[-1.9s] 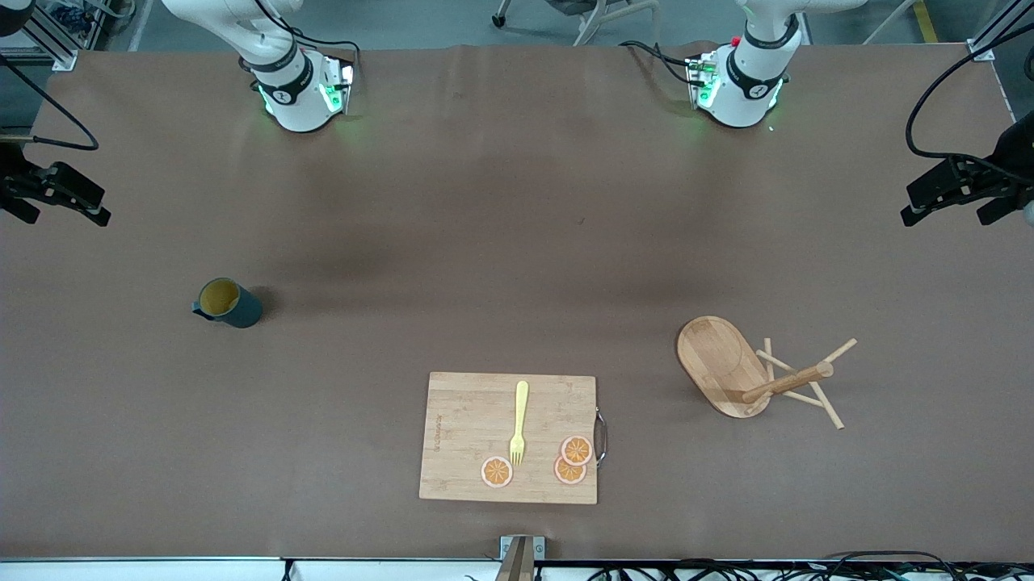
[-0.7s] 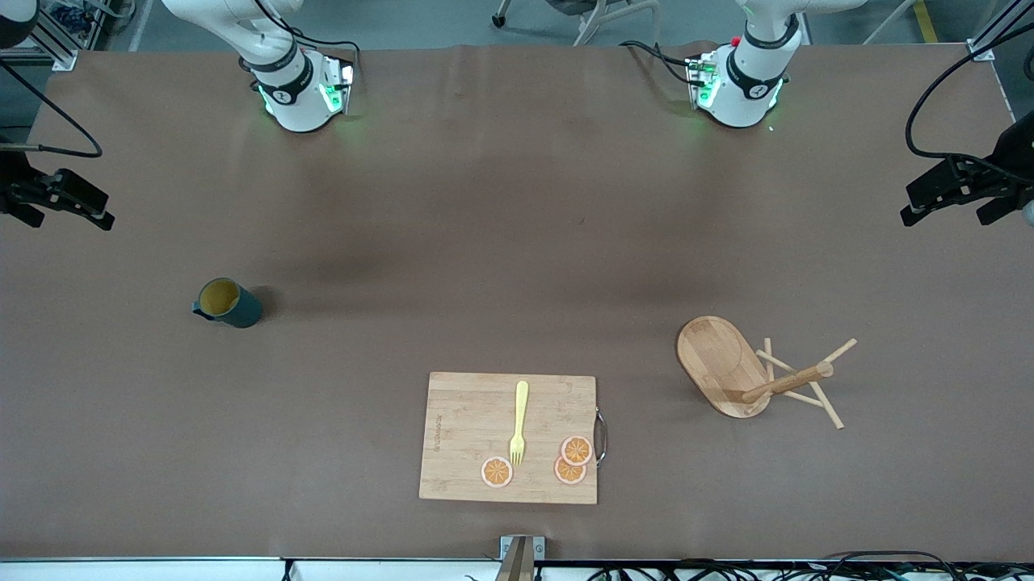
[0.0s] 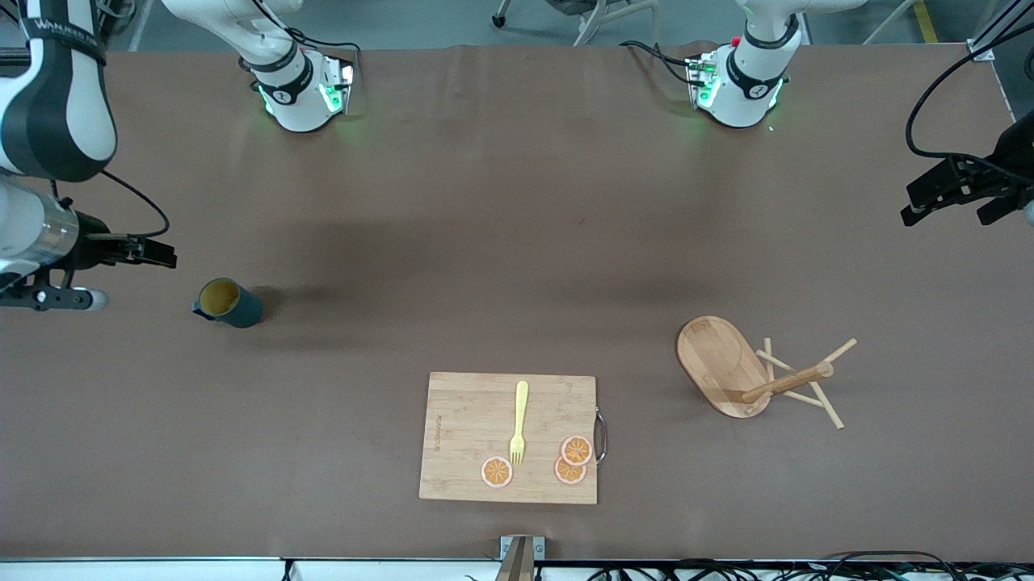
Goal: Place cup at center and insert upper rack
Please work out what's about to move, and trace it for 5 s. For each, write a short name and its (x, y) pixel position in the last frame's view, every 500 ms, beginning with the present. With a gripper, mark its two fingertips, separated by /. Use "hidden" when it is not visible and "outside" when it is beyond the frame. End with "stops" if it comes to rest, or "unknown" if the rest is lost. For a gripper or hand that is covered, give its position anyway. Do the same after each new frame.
dark teal cup: (229, 303) (229, 303) (229, 303) (229, 303) (229, 303) (229, 303) (229, 303) (242, 306) (258, 310) hidden hidden
robot's right gripper: (114, 258)/(170, 260) (141, 280)/(195, 281) (187, 292)/(234, 292) (205, 294)/(248, 288) (214, 296)/(254, 288) (221, 296)/(254, 290) (233, 294)/(250, 291) (245, 288)/(247, 288) (294, 299)/(297, 299) (402, 289)/(405, 289) (498, 275)/(501, 276)

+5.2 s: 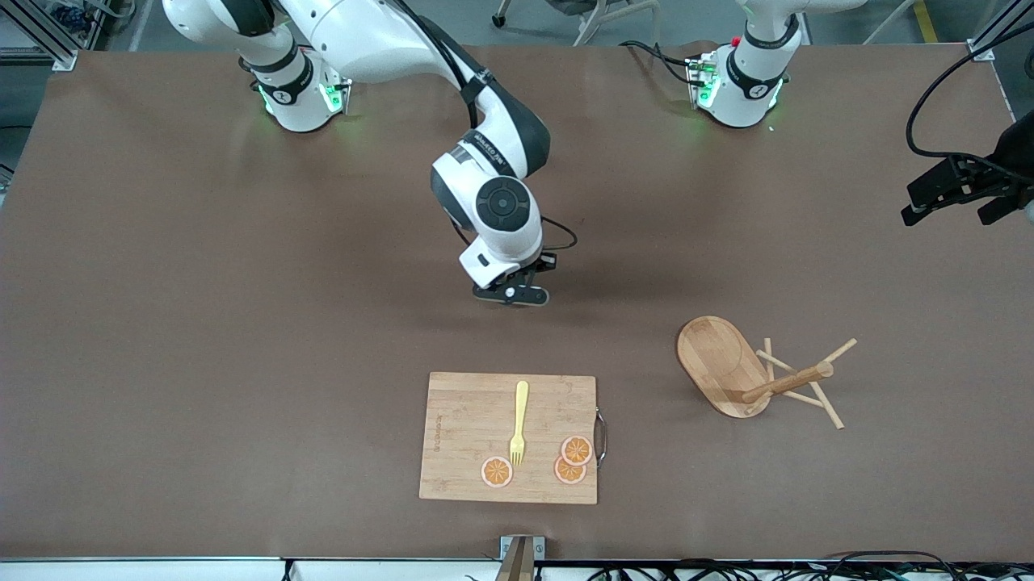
robot's left gripper: (907, 220)/(978, 219) (907, 220)/(978, 219) (907, 220)/(978, 219) (907, 220)/(978, 219) (898, 220)/(968, 220) (774, 202)/(843, 207) (625, 177)/(688, 178) (530, 177)/(585, 168) (485, 177)/(532, 160) (477, 180)/(520, 166) (484, 200)/(523, 186)
robot's right gripper: (521, 269)/(524, 269) (549, 255)/(552, 255) (558, 265)/(560, 265) (560, 262)/(566, 262) (544, 252)/(582, 256) (444, 257)/(496, 273) (266, 271)/(318, 297) (107, 286)/(164, 303) (17, 271)/(79, 283) (16, 274)/(80, 281) (22, 268)/(86, 273)

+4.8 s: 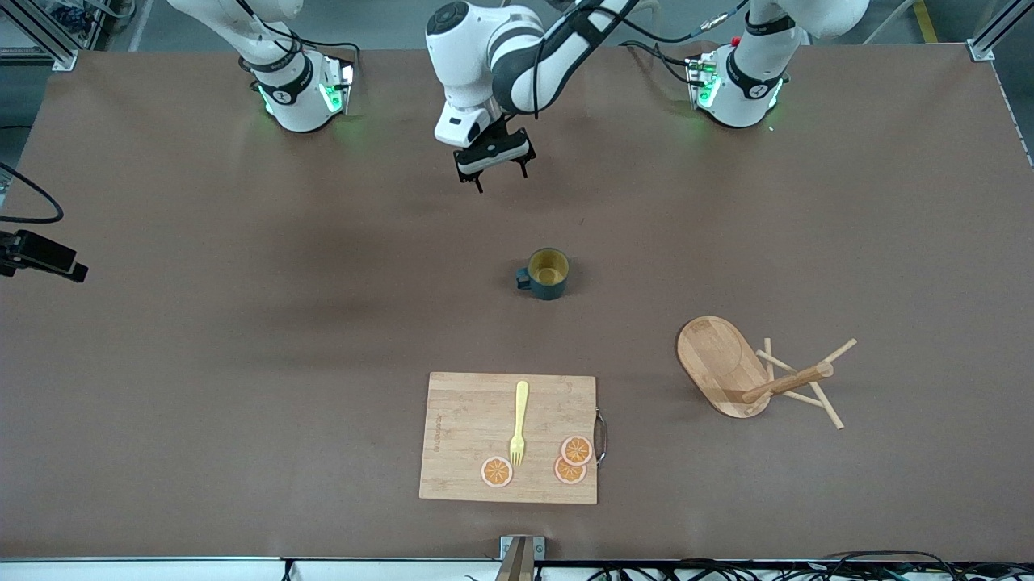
robot's left gripper: (482, 187)/(522, 173) (490, 211)/(527, 196) (492, 228)/(528, 213) (488, 236)/(526, 221) (487, 244)/(525, 231) (485, 249)/(523, 236) (482, 262)/(521, 251) (486, 271)/(524, 260) (486, 278)/(523, 267) (488, 285)/(525, 275) (489, 290)/(522, 281)
robot's right gripper: (16, 270)/(81, 275) (36, 246)/(99, 251) (40, 233)/(103, 238) (43, 228)/(107, 231) stops

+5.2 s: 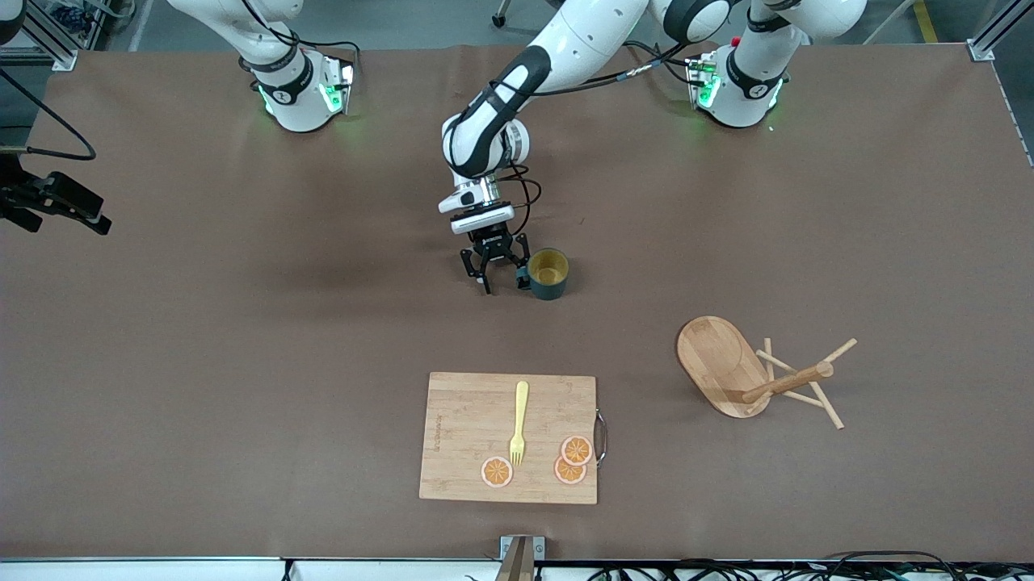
dark teal cup: (546, 274) (540, 274) (537, 277) (529, 280) (526, 274) (531, 263) (549, 252) (574, 251) (621, 269) (669, 289) (693, 304)
robot's left gripper: (491, 292)/(522, 284) (498, 294)/(517, 289) (499, 295)/(512, 292) (505, 295)/(507, 294) (498, 290)/(500, 290) (497, 282)/(499, 280) (508, 271)/(510, 269) (541, 272)/(542, 270) (595, 295)/(596, 293) (652, 325)/(652, 322) (673, 338)/(673, 336)

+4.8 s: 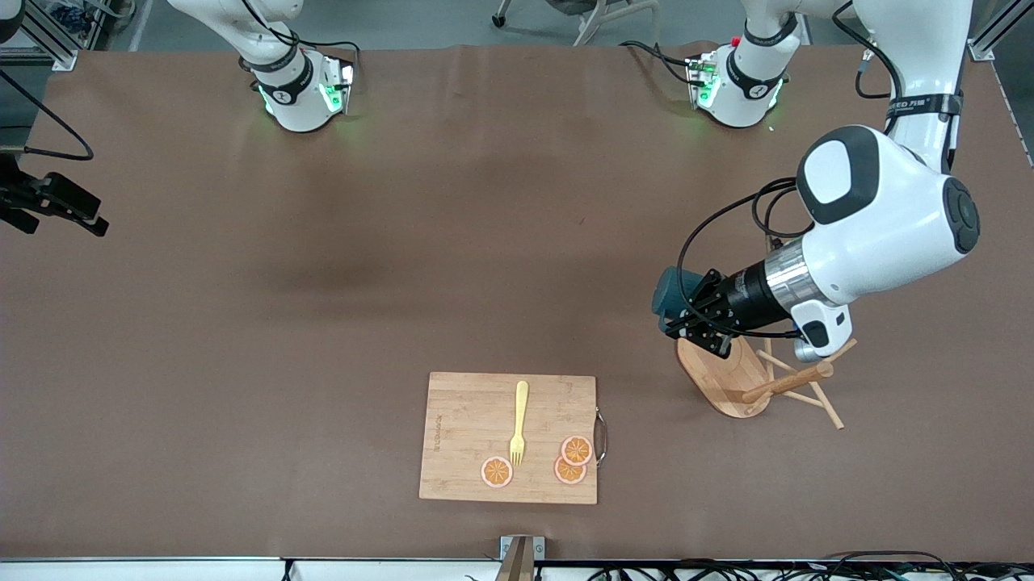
dark teal cup: (685, 299) (701, 310) (718, 319) (730, 325) (743, 330) (751, 336) (755, 339) (757, 339) (759, 340) (760, 346) (759, 348)
robot's left gripper: (669, 334)/(669, 331) (683, 346)/(683, 343) (707, 356)/(707, 353) (718, 360)/(718, 358) (733, 366)/(733, 363) (742, 371)/(742, 368) (745, 374)/(745, 371) (746, 377)/(746, 372) (760, 398)/(757, 359) (785, 410)/(778, 358) (816, 411)/(810, 360)

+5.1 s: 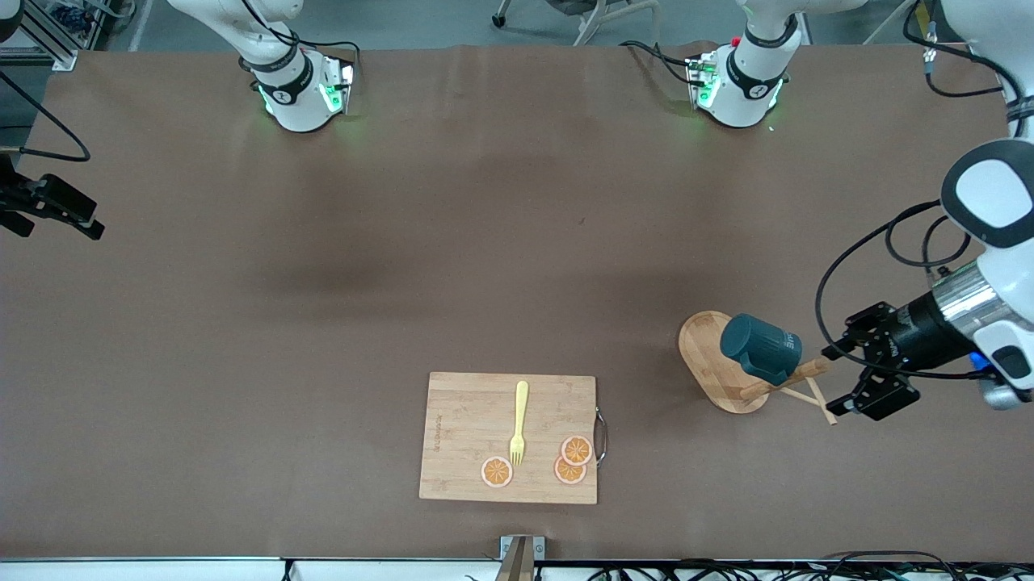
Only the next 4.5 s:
robot's left gripper: (830, 411)/(824, 359) (873, 391)/(870, 342) (889, 331)/(928, 307) (919, 261)/(979, 255) (923, 223)/(989, 221) (914, 209)/(982, 210) (926, 203)/(994, 203) (924, 217)/(994, 221) stops

